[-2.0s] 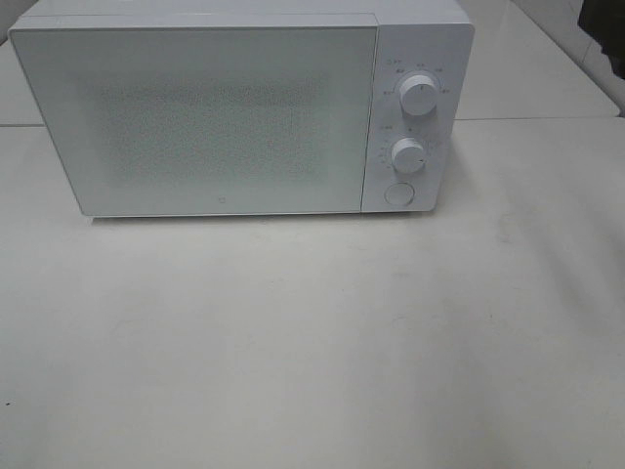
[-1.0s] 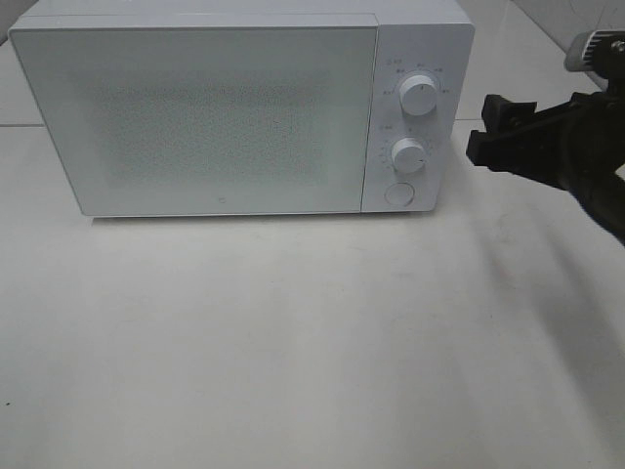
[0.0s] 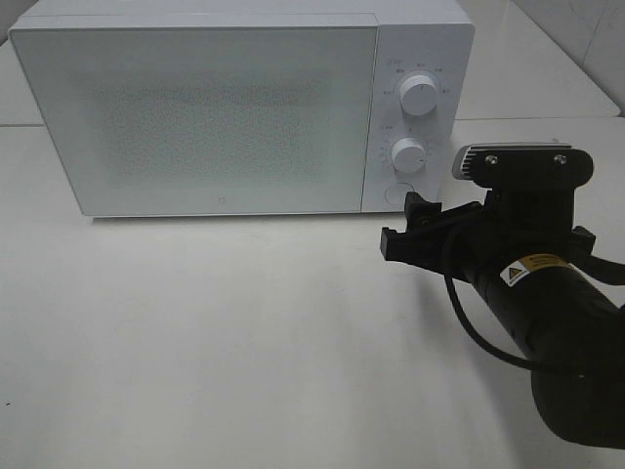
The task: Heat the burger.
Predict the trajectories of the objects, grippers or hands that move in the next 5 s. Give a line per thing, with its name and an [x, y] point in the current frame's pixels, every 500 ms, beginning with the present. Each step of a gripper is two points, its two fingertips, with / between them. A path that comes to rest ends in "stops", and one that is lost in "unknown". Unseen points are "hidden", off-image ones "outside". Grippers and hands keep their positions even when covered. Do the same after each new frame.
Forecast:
white microwave door: [200, 120] [200, 120] [200, 120] [200, 120] [200, 120] [200, 120] [200, 120] [200, 120] [195, 133] [182, 164] [130, 201]
right gripper: [406, 196]/[415, 194] [422, 200]/[428, 205] [427, 223]/[429, 232] [428, 242]/[429, 251] [416, 230]/[417, 239] [403, 203]/[404, 211] [396, 191]/[397, 198] [394, 189]/[394, 196] stops

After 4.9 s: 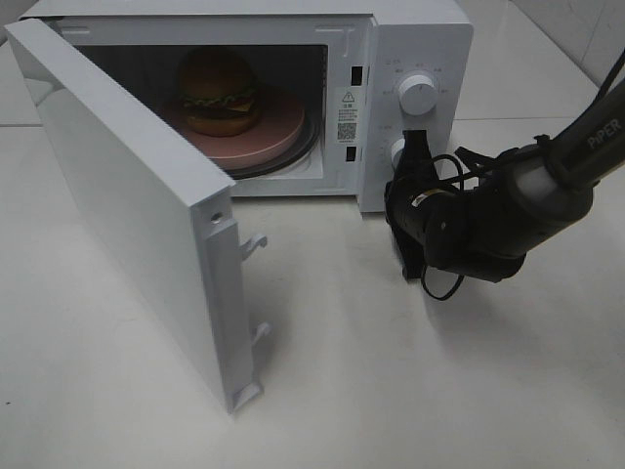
white microwave door: [135, 198] [109, 213] stops
right gripper: [394, 187]/[394, 193] [394, 184]/[395, 191] [386, 197]/[387, 205] [382, 229]/[384, 232] [379, 266]/[384, 262] [377, 303]/[383, 293] [357, 311]/[365, 292] [343, 306]/[351, 280] [374, 288]/[361, 236] [403, 275]/[349, 145] [366, 233]/[324, 105]

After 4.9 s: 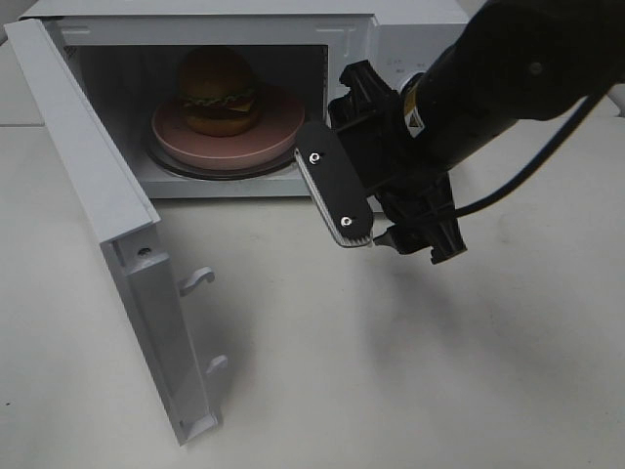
pink plate: [228, 127] [228, 127] [228, 127] [228, 127] [228, 127] [228, 128] [226, 131] [224, 134] [225, 141] [228, 148] [234, 156]
burger: [218, 92] [218, 92] [218, 92] [218, 92] [218, 92] [218, 92] [218, 93] [219, 95] [221, 98] [224, 102] [231, 106]
right gripper: [377, 240]/[333, 109] [323, 205]/[288, 88] [280, 188]/[259, 86] [261, 182]/[249, 96] [257, 170]/[251, 105] [256, 155]/[254, 145] [257, 160]/[255, 149] [259, 164]/[256, 154] [268, 171]/[264, 160] [279, 178]/[275, 167] [296, 185]/[291, 173]

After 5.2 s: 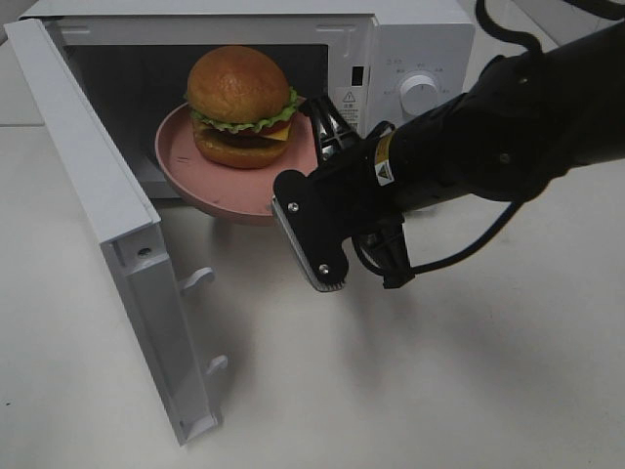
pink plate: [244, 159] [293, 176] [348, 197] [411, 221] [513, 237] [589, 221] [623, 210] hidden hidden hidden hidden
burger: [240, 107] [283, 119] [331, 136] [386, 156] [490, 169] [552, 160] hidden hidden hidden hidden hidden
right gripper: [313, 189]/[309, 176] [373, 212]/[367, 198] [431, 249]/[422, 234] [486, 302]/[474, 284] [535, 334]/[522, 316] outside outside outside outside [623, 340]/[623, 323] [623, 348]/[623, 333]

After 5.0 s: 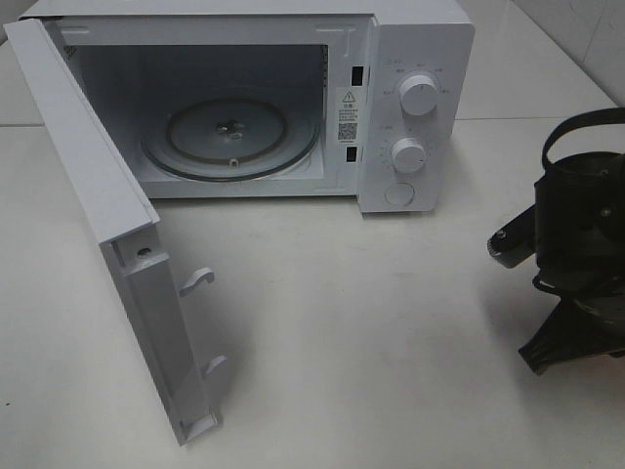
right gripper: [623, 347]/[623, 332] [615, 357]/[622, 343] [605, 362]/[623, 336] [596, 368]/[623, 329] [612, 373]/[623, 328] [623, 376]/[623, 327] outside outside outside outside outside

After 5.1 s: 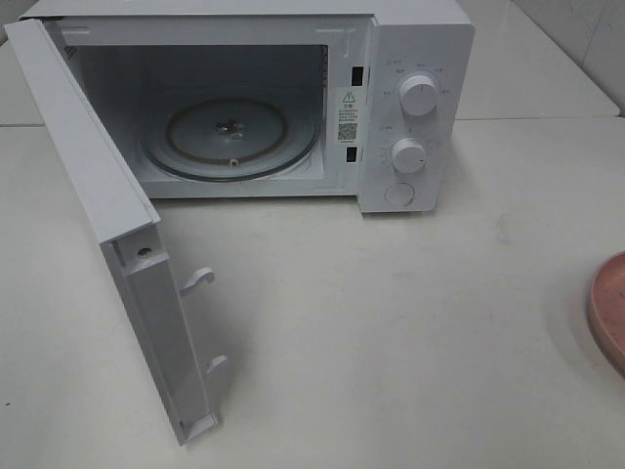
white microwave door: [109, 213] [109, 213] [109, 213] [109, 213] [109, 213] [109, 213] [127, 196] [157, 167] [187, 138] [199, 124] [200, 122]
left gripper: outside outside outside outside outside outside outside outside [228, 117]/[237, 119] [238, 113]/[248, 115] [257, 105]/[266, 107]

